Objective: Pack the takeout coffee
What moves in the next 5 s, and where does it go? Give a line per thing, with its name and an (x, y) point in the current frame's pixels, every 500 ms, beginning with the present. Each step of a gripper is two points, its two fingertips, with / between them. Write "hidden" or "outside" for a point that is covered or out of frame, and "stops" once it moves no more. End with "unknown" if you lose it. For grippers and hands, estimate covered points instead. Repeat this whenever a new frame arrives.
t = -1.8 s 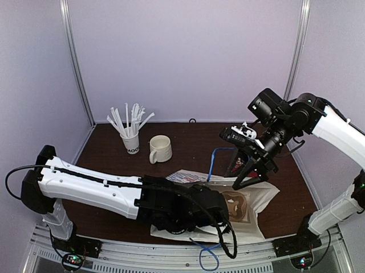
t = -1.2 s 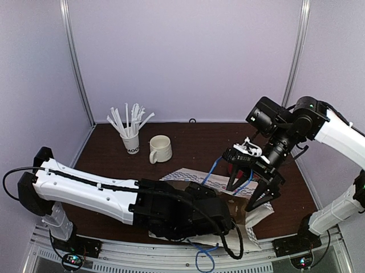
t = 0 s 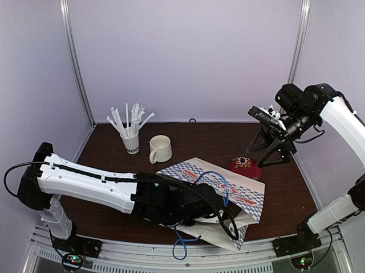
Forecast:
blue checkered paper bag: (211, 202) (210, 203) (211, 202) (212, 199) (216, 193) (225, 183) (233, 173) (235, 172) (232, 178) (226, 187) (224, 187)
robot's left gripper: (199, 188)/(193, 208) (203, 186)/(196, 206) (203, 185)/(197, 206) (204, 181)/(198, 202) (207, 181)/(201, 201) (215, 176)/(210, 195) (222, 174)/(218, 192) (223, 172)/(220, 191) (216, 184)/(214, 200) (211, 190)/(210, 206) (207, 181)/(206, 205)
robot's right gripper: (259, 165)/(248, 152) (253, 156)/(244, 148) (249, 151)/(240, 144) (248, 149)/(240, 143) (248, 148)/(241, 144) (248, 150)/(244, 149) (252, 150)/(249, 151) (253, 150)/(250, 151) (254, 150)/(251, 151) (254, 150)/(250, 151) (257, 146)/(252, 147)

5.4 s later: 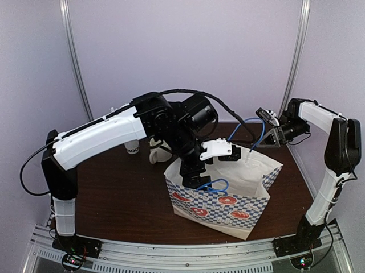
white paper-wrapped straw: hidden (120, 133) (120, 133) hidden hidden hidden (119, 131) (114, 122) (122, 108) (160, 104) (185, 115)
robot's left gripper: (211, 164)/(210, 191) (199, 112)/(206, 146) (140, 99)/(158, 121) (105, 108)/(120, 114) (99, 111)/(110, 110) (107, 121)/(115, 121) (113, 122)/(113, 122) (100, 96)/(100, 96) (112, 90)/(112, 90) (132, 75)/(132, 75) (157, 84)/(157, 84)
robot's right gripper: (257, 146)/(252, 146) (262, 138)/(259, 137) (271, 131)/(280, 125) (275, 129)/(288, 125) (273, 134)/(285, 130) (270, 137)/(279, 134) (269, 138)/(278, 134) stops

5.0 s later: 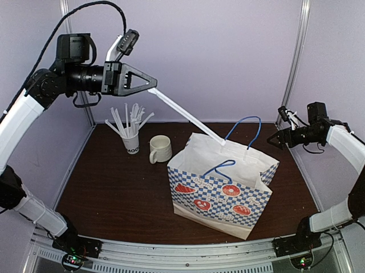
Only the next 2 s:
white paper-wrapped straw: (187, 116) (220, 158) (226, 182) hidden hidden
robot's left gripper: (157, 84)/(157, 84) (215, 135)/(215, 135) (222, 145)/(227, 145) (176, 106)/(189, 114) (122, 102)/(143, 112)
robot's right gripper: (268, 140)/(277, 137) (267, 142)/(276, 138) (267, 142)/(276, 139) (275, 115)/(288, 111) (287, 100)/(305, 102)

